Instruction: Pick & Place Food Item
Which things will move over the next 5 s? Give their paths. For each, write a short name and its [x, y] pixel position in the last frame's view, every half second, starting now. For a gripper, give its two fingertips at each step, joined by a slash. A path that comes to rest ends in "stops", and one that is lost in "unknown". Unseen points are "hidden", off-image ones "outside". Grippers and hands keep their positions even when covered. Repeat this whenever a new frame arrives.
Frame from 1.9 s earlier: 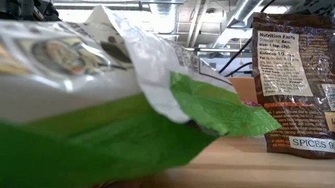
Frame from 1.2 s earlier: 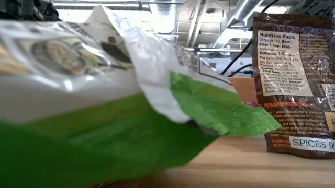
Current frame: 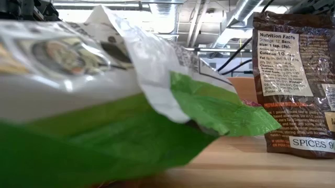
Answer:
robot's right gripper: [278, 122]/[278, 122] [275, 110]/[276, 110] [264, 93]/[265, 93] [241, 75]/[242, 76] [238, 74]/[238, 75] [235, 92]/[235, 92] [230, 103]/[231, 103] [229, 104]/[230, 104] [228, 104]/[230, 104] [226, 101]/[228, 101] [226, 92]/[228, 92]

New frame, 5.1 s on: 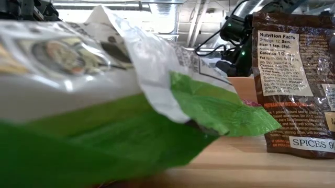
robot's left gripper: [90, 32]/[90, 32] [90, 32]/[90, 32] [90, 32]/[90, 32] [90, 32]/[90, 32] [90, 32]/[90, 32] [90, 32]/[90, 32] [89, 22]/[89, 22] stops
robot's right gripper: [227, 91]/[229, 91] [235, 73]/[235, 73] [236, 50]/[236, 50] [234, 41]/[234, 41] [236, 49]/[236, 49] [251, 52]/[251, 52] [267, 59]/[267, 59] [279, 73]/[279, 73] [281, 86]/[281, 86] [273, 88]/[273, 88] [270, 87]/[271, 89]

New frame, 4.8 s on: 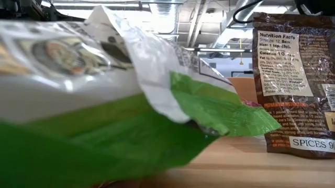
robot's right gripper: [270, 88]/[271, 89] [269, 85]/[272, 91] [262, 83]/[262, 89] [251, 95]/[254, 97] [251, 103]/[254, 104] [242, 113]/[247, 111] [230, 106]/[238, 106] [229, 106]/[238, 107] [232, 107]/[242, 110] [232, 107]/[241, 108] [230, 111]/[241, 113]

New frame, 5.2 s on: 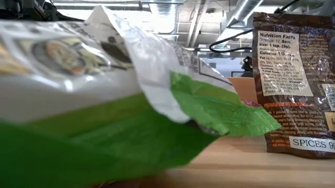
small jar in clear plastic bag: hidden hidden hidden hidden hidden hidden [218, 39] [202, 31] [178, 35] [166, 38] [158, 40]
robot's left gripper: [91, 24]/[91, 24] [91, 24]/[91, 24] [91, 24]/[91, 24] [91, 24]/[91, 24] [90, 19]/[90, 19] [86, 6]/[86, 6] [85, 2]/[85, 2] [102, 15]/[102, 15] [129, 37]/[129, 36] [135, 39]/[135, 39] [136, 39]/[133, 31]
robot's right gripper: [230, 111]/[240, 113] [229, 109]/[239, 111] [229, 109]/[238, 111] [229, 109]/[238, 111] [227, 94]/[235, 98] [223, 65]/[229, 72] [211, 34]/[216, 44] [192, 37]/[195, 47] [169, 44]/[174, 55] [157, 49]/[160, 60] [153, 52]/[156, 63]

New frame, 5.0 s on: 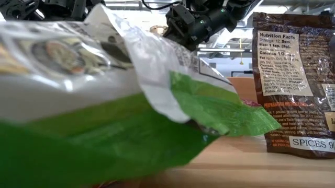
robot's left gripper: [136, 39]/[133, 31] [139, 43]/[136, 28] [153, 47]/[152, 32] [163, 47]/[162, 32] [163, 47]/[162, 31] [169, 48]/[168, 32] [169, 47]/[168, 33] stops

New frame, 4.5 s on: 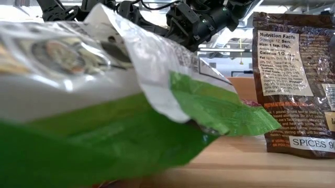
small jar in clear plastic bag: [158, 40] [159, 40] [160, 41] [161, 41] [152, 31] [140, 18] [118, 18] [76, 30] [58, 24] [40, 20] [28, 20]
robot's left gripper: [169, 47]/[169, 35] [168, 47]/[169, 35] [168, 47]/[169, 36] [169, 46]/[169, 34] [166, 43]/[166, 30] [149, 26]/[147, 11] [129, 27]/[125, 11] [103, 38]/[95, 23] [84, 35]/[69, 16] [66, 40]/[38, 14] [66, 46]/[24, 19]
robot's right gripper: [155, 53]/[157, 64] [154, 51]/[157, 65] [162, 62]/[165, 74] [169, 55]/[171, 68] [182, 43]/[183, 58] [192, 41]/[192, 55] [188, 38]/[190, 51] stops

